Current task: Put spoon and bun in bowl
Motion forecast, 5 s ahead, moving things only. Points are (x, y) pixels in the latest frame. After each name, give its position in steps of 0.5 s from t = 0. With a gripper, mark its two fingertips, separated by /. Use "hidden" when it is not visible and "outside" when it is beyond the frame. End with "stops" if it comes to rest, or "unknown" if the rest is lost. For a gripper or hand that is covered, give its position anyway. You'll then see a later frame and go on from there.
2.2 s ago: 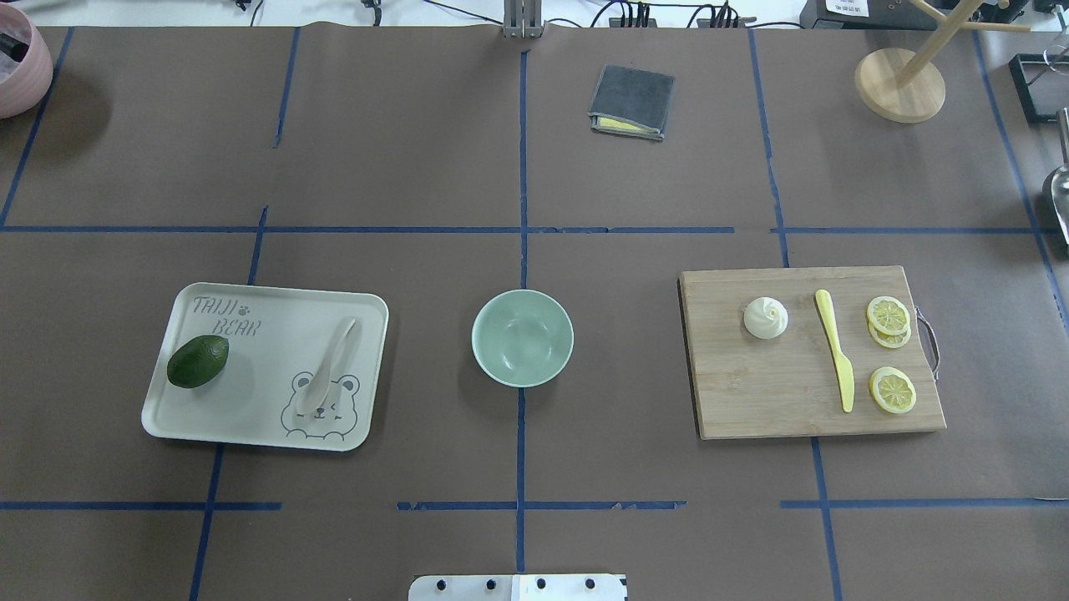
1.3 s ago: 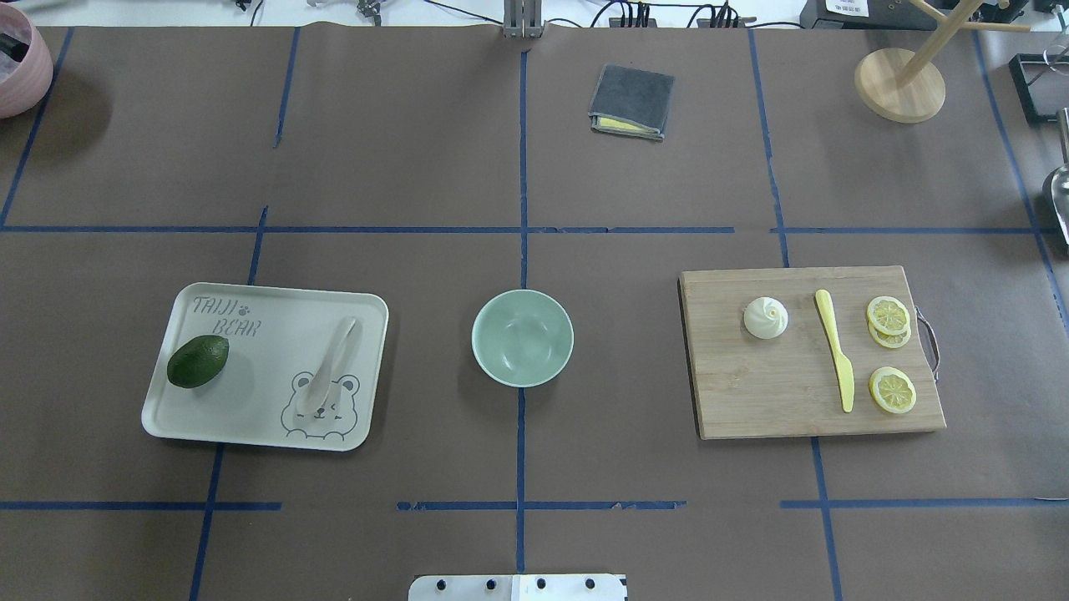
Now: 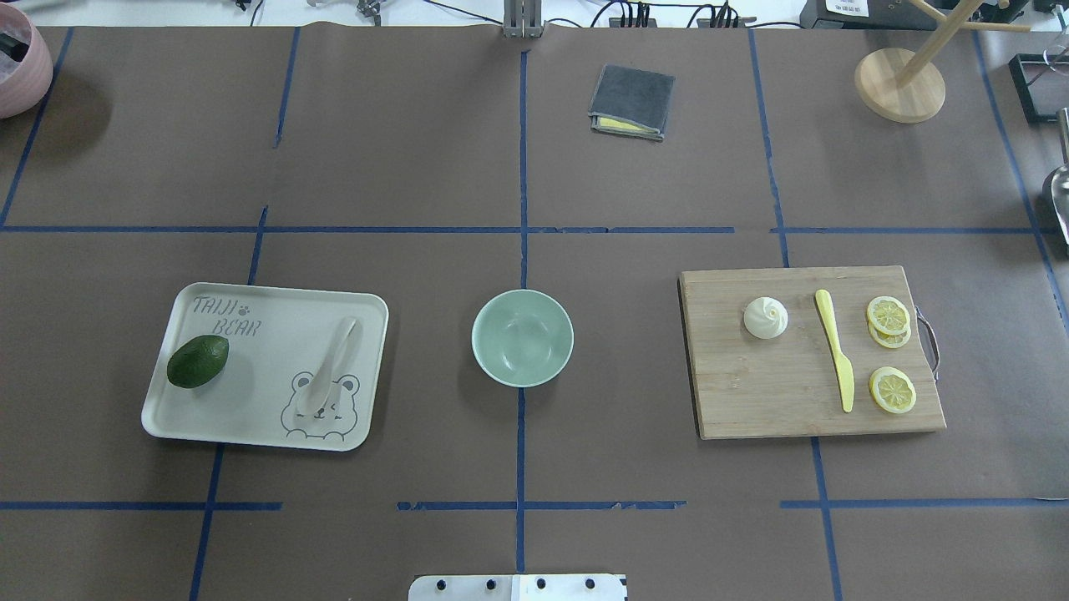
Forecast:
white ceramic spoon: (329, 369) (329, 369) (329, 369) (329, 369) (329, 369) (329, 369) (330, 369) (352, 363) (410, 349) (472, 336) (527, 326)
robot's left gripper: outside (66, 282)/(106, 305) (188, 325)/(235, 338) (254, 342)/(303, 357) (291, 342)/(339, 363) (314, 334)/(359, 354) (320, 337)/(358, 353) (334, 345)/(344, 349) (381, 328)/(392, 331) (491, 305)/(502, 306) (528, 299)/(540, 299)

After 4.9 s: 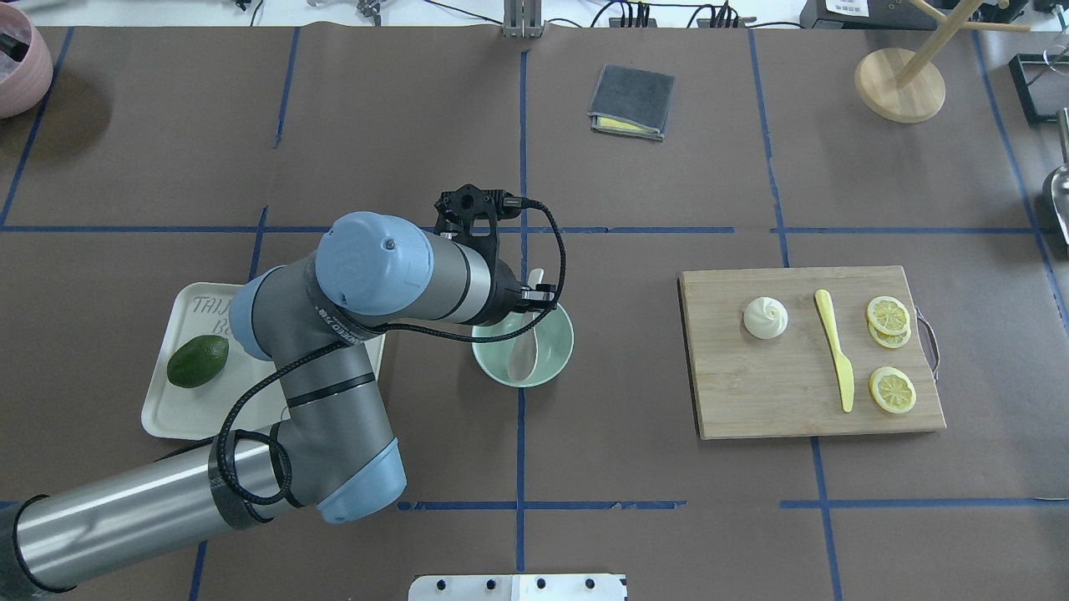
white steamed bun: (765, 317) (765, 317) (765, 317) (765, 317) (765, 317) (765, 317) (765, 317) (765, 317) (762, 315) (731, 308) (620, 318)
robot's left gripper: (526, 301)/(538, 301) (515, 288)/(556, 290) (488, 286)/(533, 288) (404, 272)/(445, 280) (327, 252)/(369, 261) (302, 250)/(346, 259) (301, 249)/(347, 258) (299, 248)/(347, 258) (299, 247)/(346, 257) (267, 247)/(316, 258) (174, 231)/(226, 244)
robot's right gripper: outside outside outside (944, 300)/(995, 304) (804, 306)/(858, 308) (758, 323)/(814, 319) (740, 318)/(796, 315) (742, 321)/(789, 318) (746, 323)/(777, 320) (711, 309)/(739, 310) (585, 321)/(614, 328)

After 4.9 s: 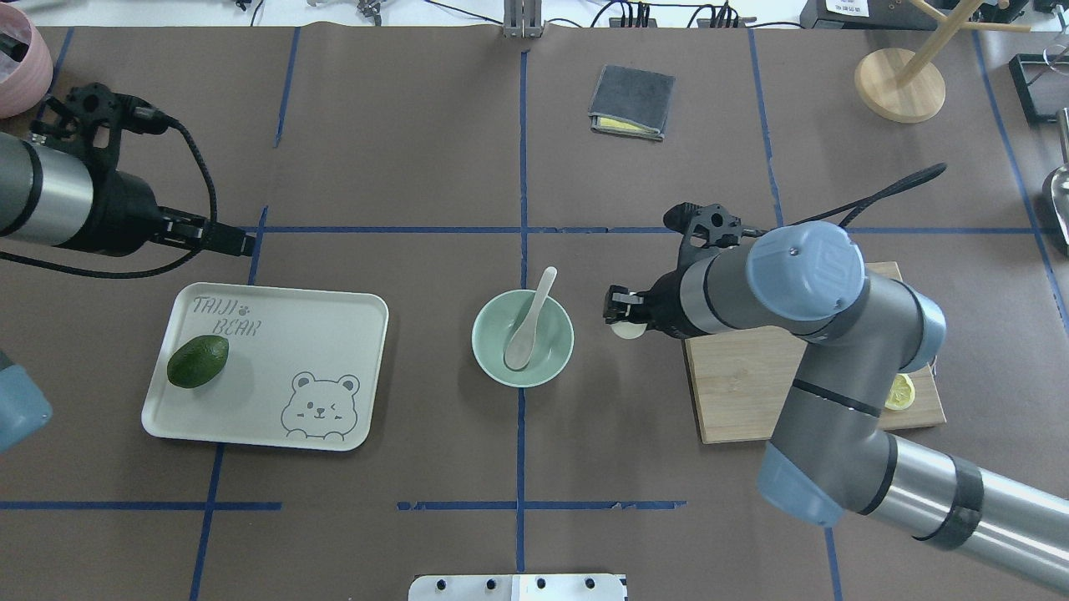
white steamed bun: (628, 317) (587, 323) (545, 329) (529, 344) (518, 359) stops
robot's left gripper: (199, 234)/(250, 245) (122, 222)/(175, 240) (118, 222)/(172, 241) (118, 221)/(172, 240) (116, 222)/(171, 241) (55, 221)/(110, 249) outside outside outside outside outside
robot's right gripper: (611, 316)/(639, 322) (518, 329)/(548, 338) (519, 325)/(547, 333) (520, 326)/(547, 334) (508, 320)/(568, 338) (636, 291)/(697, 307) (845, 274)/(909, 281) (1039, 302)/outside outside outside outside

